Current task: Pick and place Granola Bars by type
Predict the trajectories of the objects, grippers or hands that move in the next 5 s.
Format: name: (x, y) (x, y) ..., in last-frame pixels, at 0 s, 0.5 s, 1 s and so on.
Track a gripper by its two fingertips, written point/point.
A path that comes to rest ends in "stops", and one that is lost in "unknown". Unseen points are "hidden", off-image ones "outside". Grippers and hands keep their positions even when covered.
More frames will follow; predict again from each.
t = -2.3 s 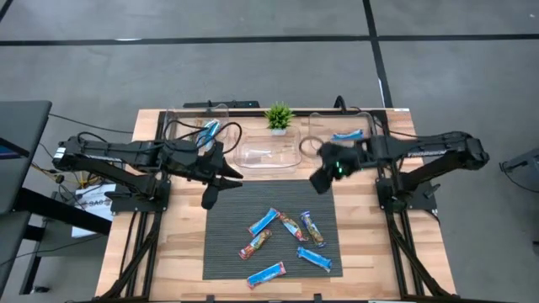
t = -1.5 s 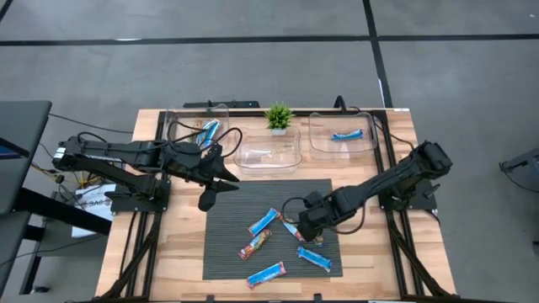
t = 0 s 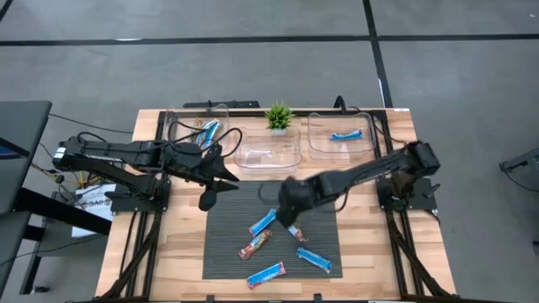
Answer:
blue granola bar: (314, 259) (314, 259) (314, 259) (314, 259) (314, 259) (314, 259) (314, 260) (314, 260) (315, 259) (310, 250) (296, 230)
robot's left gripper: (239, 181)/(239, 187) (242, 158)/(244, 164) (242, 155)/(244, 161) (242, 155)/(244, 161) (244, 166)/(244, 172) (241, 192)/(238, 198) (239, 196)/(237, 202) (240, 195)/(237, 202) (240, 195)/(238, 201) stops
robot's right gripper: (288, 207)/(290, 205) (322, 135)/(324, 135) (335, 116)/(338, 115) (326, 125)/(336, 121) (312, 186)/(319, 178) (322, 244)/(325, 234) (314, 262)/(317, 253) (313, 265)/(316, 255) (314, 262)/(317, 252) (312, 258)/(314, 253) (296, 237)/(297, 235)

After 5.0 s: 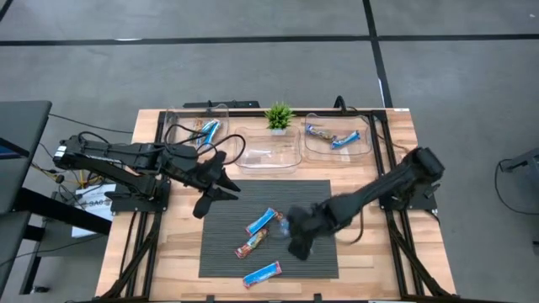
blue granola bar: (296, 230) (311, 153) (318, 133) (318, 145) stops
blue granola bar with red ends: (260, 221) (260, 221) (260, 221) (260, 221) (260, 221) (260, 221) (261, 220) (262, 218) hidden hidden (263, 141)
robot's left gripper: (241, 191)/(239, 197) (245, 171)/(245, 178) (244, 167)/(245, 173) (244, 167)/(245, 174) (252, 186)/(254, 192) (253, 208)/(256, 213) (263, 220)/(265, 225) (264, 216)/(265, 218) (268, 210)/(268, 210) (267, 157)/(267, 157) (263, 139)/(263, 139)
robot's right gripper: (296, 237)/(297, 235) (309, 156)/(311, 155) (327, 129)/(329, 128) (318, 128)/(326, 122) (310, 160)/(315, 150) (324, 197)/(326, 187) (335, 213)/(334, 203) (335, 213)/(334, 203) (328, 208)/(327, 198) (318, 192)/(318, 182) (316, 158)/(320, 149)

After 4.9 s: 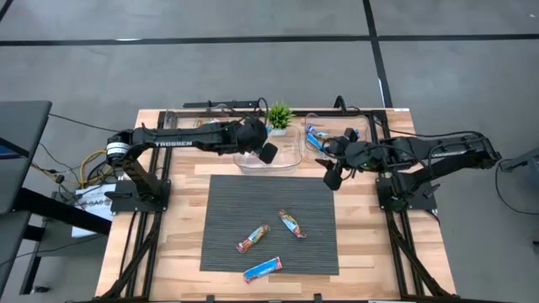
blue granola bar with red ends: (263, 139) (266, 151) (280, 161) stops
red and brown granola bar: (253, 238) (253, 238) (253, 238) (253, 238) (253, 238) (255, 238) (258, 233) hidden hidden (257, 157) hidden
robot's left gripper: (264, 139)/(264, 139) (263, 138)/(266, 140) (262, 189)/(264, 195) (249, 224)/(252, 232) (250, 236)/(254, 243) (253, 240)/(254, 243) (258, 234)/(259, 235) (262, 200)/(263, 201) (258, 151)/(259, 152) (256, 142)/(261, 146) (277, 180)/(277, 187)
robot's right gripper: (316, 160)/(320, 151) (316, 159)/(319, 150) (317, 163)/(320, 154) (316, 164)/(319, 155) (316, 170)/(318, 161) (316, 177)/(317, 168) (319, 196)/(316, 187) (309, 168)/(310, 159) (312, 136)/(317, 129) (314, 133)/(320, 126) (310, 153)/(313, 146)

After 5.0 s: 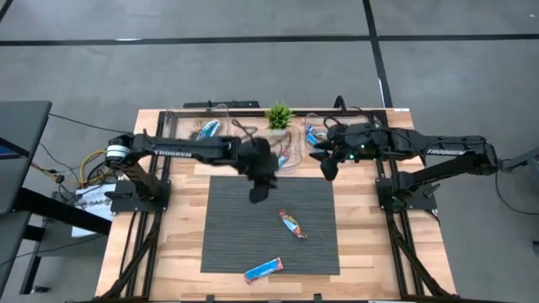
red and light blue granola bar: (291, 224) (291, 224) (291, 224) (292, 225) (293, 227) (293, 220) (290, 194) (278, 158) (267, 153) stops
robot's left gripper: (277, 180)/(277, 187) (280, 200)/(277, 207) (282, 214)/(280, 220) (285, 216)/(282, 222) (284, 219)/(283, 221) (281, 217)/(281, 217) (283, 192)/(283, 192) (264, 149)/(264, 149) (256, 142)/(258, 145) (265, 190)/(264, 196) (260, 246)/(260, 252)
robot's right gripper: (310, 153)/(313, 146) (325, 194)/(326, 186) (329, 203)/(330, 195) (328, 208)/(329, 200) (327, 207)/(329, 199) (327, 206)/(329, 199) (318, 187)/(322, 179) (318, 160)/(324, 154) (318, 159)/(323, 153) (317, 179)/(319, 173) (329, 218)/(327, 210)

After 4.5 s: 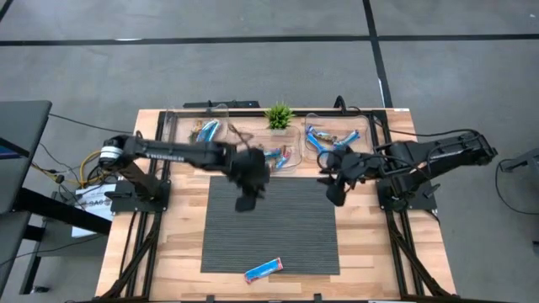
blue granola bar with red ends: (263, 269) (263, 269) (263, 269) (264, 271) (265, 272) (266, 274) (267, 275) stops
robot's left gripper: (265, 190)/(264, 196) (260, 246)/(260, 252) (254, 264)/(256, 270) (253, 270)/(255, 276) (262, 281)/(264, 286) (262, 276)/(264, 280) (260, 274)/(267, 279) (261, 275)/(267, 281) (262, 277)/(266, 281) (267, 282)/(267, 282) (267, 282)/(267, 282)
robot's right gripper: (317, 179)/(319, 173) (329, 218)/(327, 210) (335, 225)/(333, 216) (336, 224)/(334, 215) (336, 224)/(334, 215) (336, 224)/(334, 215) (336, 224)/(334, 215) (336, 224)/(334, 215) (336, 224)/(334, 215) (335, 222)/(333, 214) (340, 263)/(336, 255)

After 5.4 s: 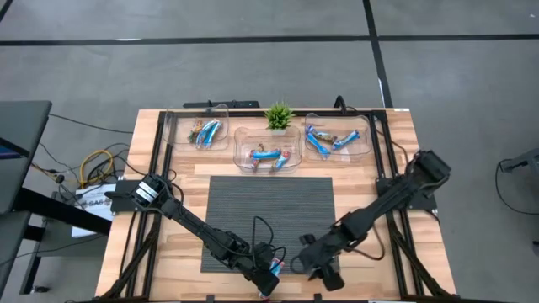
blue granola bar with red ends: (270, 278) (270, 278) (271, 276) (274, 273) (276, 272) (277, 274) (277, 274) (283, 274) (281, 272) (276, 271) (277, 265)
robot's left gripper: (267, 282)/(267, 282) (266, 280)/(266, 280) (267, 278)/(267, 278) (267, 277)/(267, 277) (273, 273)/(273, 273) (270, 271)/(274, 274) (270, 272)/(280, 277) (275, 277)/(279, 279) (273, 276)/(273, 276) (270, 272)/(270, 272) (272, 266)/(272, 266)
robot's right gripper: (311, 281)/(307, 274) (292, 288)/(289, 281) (288, 278)/(288, 277) (289, 271)/(289, 271) (285, 267)/(285, 267) (280, 262)/(280, 262) (280, 263)/(280, 263) (280, 263)/(280, 263) (282, 265)/(282, 265) (289, 254)/(289, 251) (294, 245)/(294, 236)

